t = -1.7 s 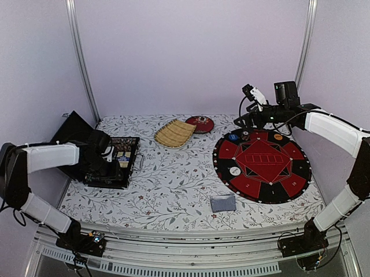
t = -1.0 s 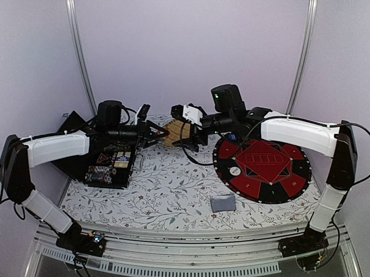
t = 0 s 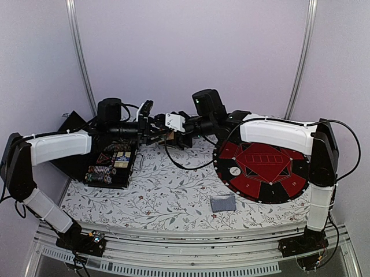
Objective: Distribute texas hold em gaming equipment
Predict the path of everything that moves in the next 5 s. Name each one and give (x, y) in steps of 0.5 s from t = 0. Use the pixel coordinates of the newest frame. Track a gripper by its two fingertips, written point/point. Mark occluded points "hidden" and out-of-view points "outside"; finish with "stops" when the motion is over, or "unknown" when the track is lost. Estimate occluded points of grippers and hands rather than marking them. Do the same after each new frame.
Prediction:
small stack of poker chips: (165, 131) (165, 131) (165, 131) (165, 135) (166, 136) (174, 133) (202, 132) (227, 133) hidden hidden hidden
robot's left gripper: (169, 135)/(170, 130) (169, 135)/(170, 130) (169, 136)/(171, 131) (171, 139)/(172, 134) (172, 141)/(172, 134) (170, 145)/(173, 134) (156, 141)/(160, 132) (139, 130)/(149, 124) (130, 134)/(143, 131) (128, 135)/(141, 132) (127, 135)/(140, 131)
robot's right gripper: (160, 145)/(160, 127) (160, 142)/(161, 125) (161, 140)/(161, 129) (164, 143)/(164, 133) (166, 145)/(166, 135) (171, 142)/(172, 132) (195, 142)/(197, 133) (239, 140)/(244, 135) (271, 139)/(276, 135) (280, 146)/(286, 143) (282, 144)/(288, 142)

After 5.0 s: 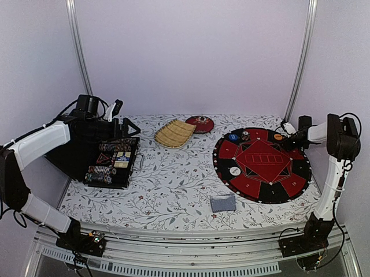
robot's left gripper: (127, 135)/(140, 131) (126, 135)/(139, 131) (126, 134)/(139, 130) (125, 134)/(138, 130) (123, 132)/(136, 129) (121, 131)/(135, 127) (121, 132)/(135, 128) (119, 134)/(134, 130) (129, 138)/(146, 142) (194, 173)/(199, 194) (217, 192)/(218, 214)
robot's right gripper: (282, 144)/(288, 142) (282, 143)/(288, 141) (283, 144)/(288, 141) (283, 144)/(288, 141) (282, 144)/(289, 141) (280, 145)/(293, 138) (280, 138)/(293, 132) (267, 106)/(282, 96) (227, 121)/(236, 103) (230, 146)/(242, 137) (236, 153)/(250, 145)

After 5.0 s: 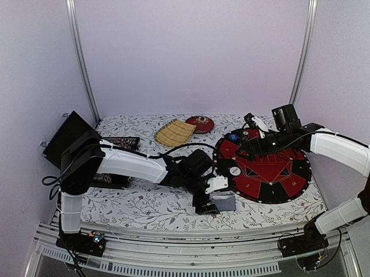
deck of blue-backed cards: (223, 203) (225, 202) (226, 201) (207, 195) (192, 183) (189, 175) stops
blue-backed playing card: (223, 203) (225, 202) (226, 201) (207, 194) (192, 182) (189, 174) stops
robot's left gripper: (218, 192)/(218, 214) (219, 194)/(220, 215) (222, 198)/(223, 211) (204, 193)/(206, 205) (186, 183)/(190, 194) (183, 173)/(188, 185) (183, 173)/(187, 184) (180, 168)/(188, 187) (181, 168)/(188, 190) (181, 171)/(186, 186) (182, 167)/(189, 185)
robot's right gripper: (236, 153)/(250, 145) (237, 155)/(250, 147) (237, 154)/(251, 147) (238, 150)/(251, 145) (214, 174)/(221, 173) (195, 173)/(199, 175) (188, 176)/(189, 176) (189, 177)/(189, 177) (188, 175)/(188, 176) stops

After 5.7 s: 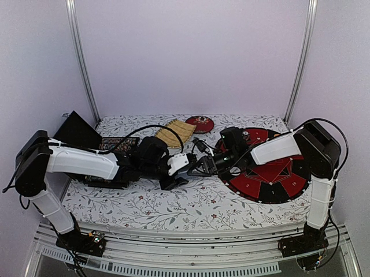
robot's right gripper: (188, 174)/(190, 175) (190, 174)/(193, 174) (192, 173)/(195, 173) (193, 169)/(194, 169) (195, 169)/(196, 169) (198, 171)/(198, 171) (193, 164)/(198, 162) (185, 169)/(190, 167) (189, 169)/(194, 167) (192, 169)/(194, 168) (195, 168)/(195, 168)

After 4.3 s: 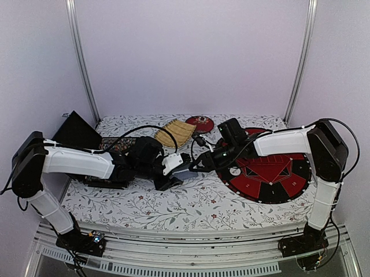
blue-backed playing card: (185, 171) (187, 170) (189, 168) (195, 156) (252, 146) (290, 141) (293, 144) (295, 147) (297, 149) stops
robot's right gripper: (191, 169)/(194, 168) (194, 170)/(195, 169) (197, 166)/(198, 166) (203, 155)/(203, 155) (264, 133)/(264, 133) (305, 145)/(305, 145) (304, 150)/(304, 150) (301, 152)/(301, 153) (299, 150)/(301, 153) (301, 147)/(305, 153) (304, 132)/(311, 139)

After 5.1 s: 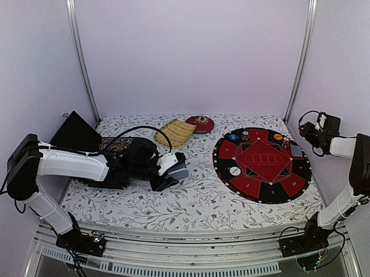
blue-backed playing card: (176, 171) (176, 168) (177, 168) (177, 168) (178, 168) (180, 168) (187, 167) (201, 164) (215, 161) (219, 156) (220, 148)
robot's right gripper: (299, 127)/(306, 133) (208, 145)/(212, 141) (180, 168)/(184, 162) (178, 166)/(182, 161) (182, 163)/(186, 159) (186, 162)/(186, 162) (189, 158)/(189, 158) (207, 135)/(207, 135) (224, 149)/(224, 149) (224, 160)/(224, 160) (224, 154)/(224, 154)

